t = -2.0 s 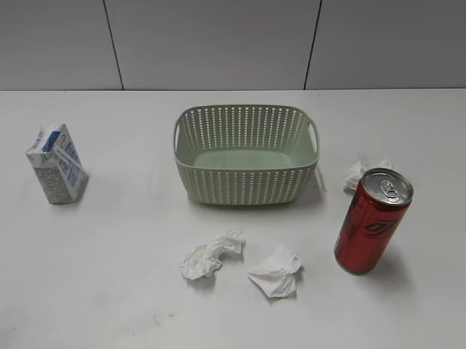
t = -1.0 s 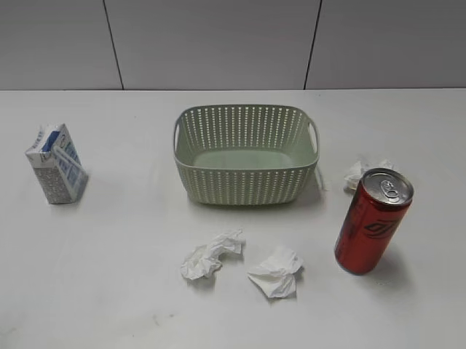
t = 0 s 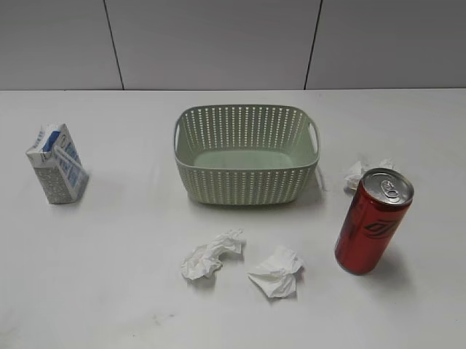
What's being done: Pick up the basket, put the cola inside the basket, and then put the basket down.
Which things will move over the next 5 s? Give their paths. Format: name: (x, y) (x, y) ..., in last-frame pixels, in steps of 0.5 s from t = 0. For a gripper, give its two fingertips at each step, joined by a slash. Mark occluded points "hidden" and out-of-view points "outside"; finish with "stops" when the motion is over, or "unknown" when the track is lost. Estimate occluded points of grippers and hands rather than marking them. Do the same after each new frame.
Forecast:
green plastic basket: (246, 155) (246, 155) (246, 155) (246, 155) (246, 155) (236, 155) (240, 115) (220, 159) (198, 197) (190, 199) (193, 197)
robot's left gripper: outside outside (11, 62)/(56, 63) (137, 105)/(178, 109) (153, 149)/(188, 153) (173, 159)/(173, 159) (171, 124)/(171, 124) (140, 166)/(140, 166) (109, 201)/(109, 201) (114, 197)/(114, 197) (113, 197)/(113, 197)
robot's right gripper: outside outside outside outside outside outside outside outside outside (450, 137)/outside (368, 161)/(422, 148)

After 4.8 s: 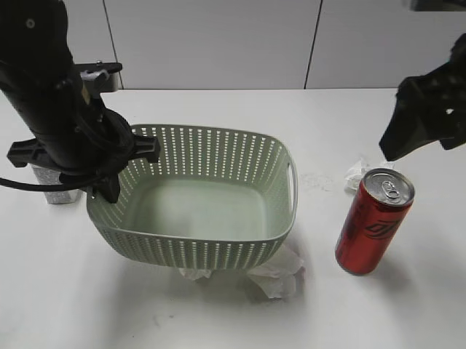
green plastic basket: (193, 197) (193, 198) (196, 198) (201, 195) (217, 189) (231, 176) (240, 164) (236, 168) (236, 161) (235, 153) (234, 147)
red cola can: (373, 221) (373, 221) (374, 221) (386, 192) (370, 94) (329, 88) (281, 144) (264, 148) (262, 139) (259, 129) (257, 122)
robot's left gripper: (113, 197)/(113, 197) (113, 197)/(113, 197) (115, 198)/(115, 198) (120, 200)/(120, 200) (133, 200)/(133, 200) (163, 162)/(163, 162) (160, 169)/(160, 169) (158, 172)/(158, 172) (159, 175)/(159, 175) (151, 158)/(151, 158) (172, 155)/(172, 155)
robot's right gripper: (391, 150)/(441, 141) (360, 181)/(412, 167) (353, 211)/(401, 198) (367, 197)/(407, 185) (376, 56)/(422, 48) (307, 59)/(350, 45) (265, 126)/(298, 110) (245, 122)/(286, 104) (311, 11)/(358, 3) outside outside

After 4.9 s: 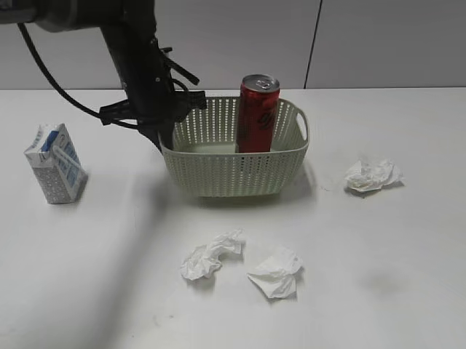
red cola can: (256, 121) (260, 124) (264, 127) stops
robot's left gripper: (172, 151)/(172, 151) (169, 154)/(180, 153) (146, 131)/(189, 127) (47, 33)/(96, 31) outside outside outside stops

